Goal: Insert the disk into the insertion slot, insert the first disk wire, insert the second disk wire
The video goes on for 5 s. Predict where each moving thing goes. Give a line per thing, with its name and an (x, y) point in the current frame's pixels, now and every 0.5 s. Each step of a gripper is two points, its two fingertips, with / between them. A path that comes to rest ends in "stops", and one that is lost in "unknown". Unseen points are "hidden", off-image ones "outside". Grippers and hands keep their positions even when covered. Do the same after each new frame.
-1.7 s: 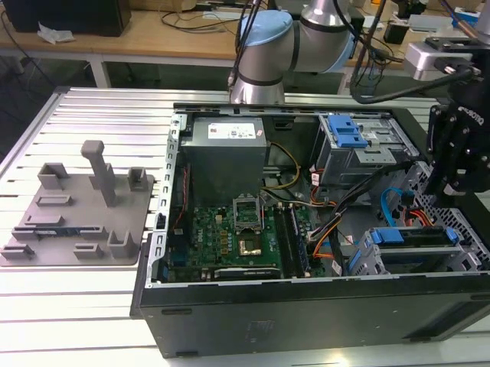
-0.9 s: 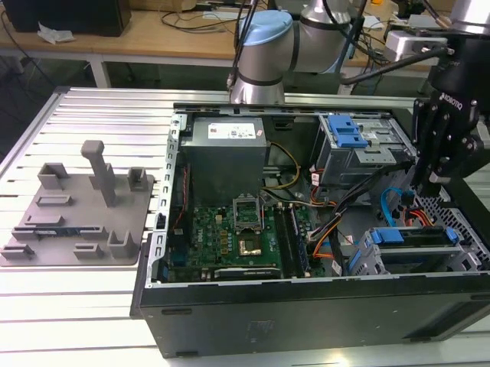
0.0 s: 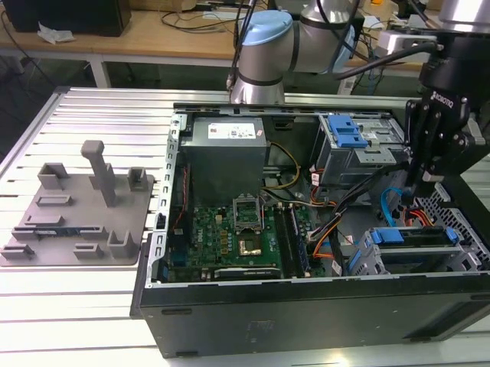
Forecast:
gripper: (415, 184)/(423, 193) (412, 187)/(419, 196) (410, 188)/(417, 197) (409, 189)/(416, 198) (409, 191)/(416, 199) (411, 194)/(413, 197) (413, 198)/(415, 200) (413, 199)/(415, 202) (416, 204)/(418, 208) (416, 206)/(418, 210) (418, 208)/(420, 212)

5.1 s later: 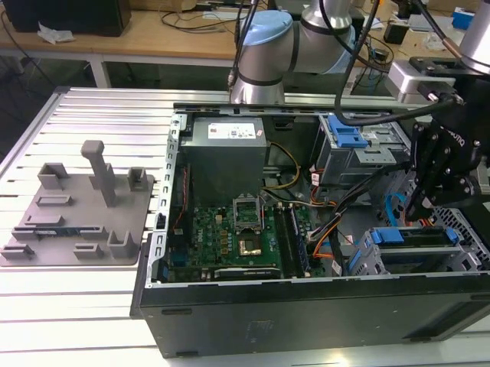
gripper: (419, 209)/(421, 213) (425, 211)/(427, 215) (429, 213)/(431, 216) (429, 212)/(431, 216) (427, 211)/(430, 215) (426, 210)/(428, 214) (426, 210)/(429, 214) (427, 213)/(429, 217) stops

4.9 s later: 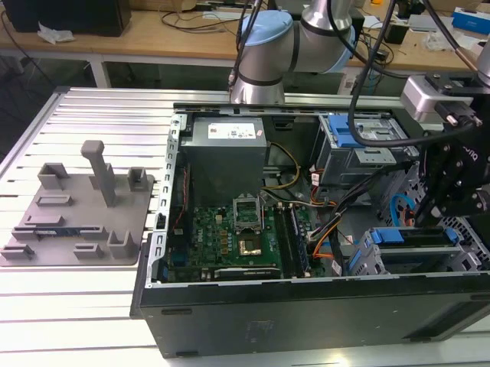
gripper: (427, 215)/(429, 219) (427, 216)/(429, 220) (427, 218)/(429, 221) (427, 219)/(429, 223) (425, 221)/(427, 225) (423, 223)/(426, 227) (422, 225)/(424, 229) (428, 213)/(433, 222) (441, 195)/(447, 204) (449, 186)/(453, 190) (452, 184)/(452, 184)

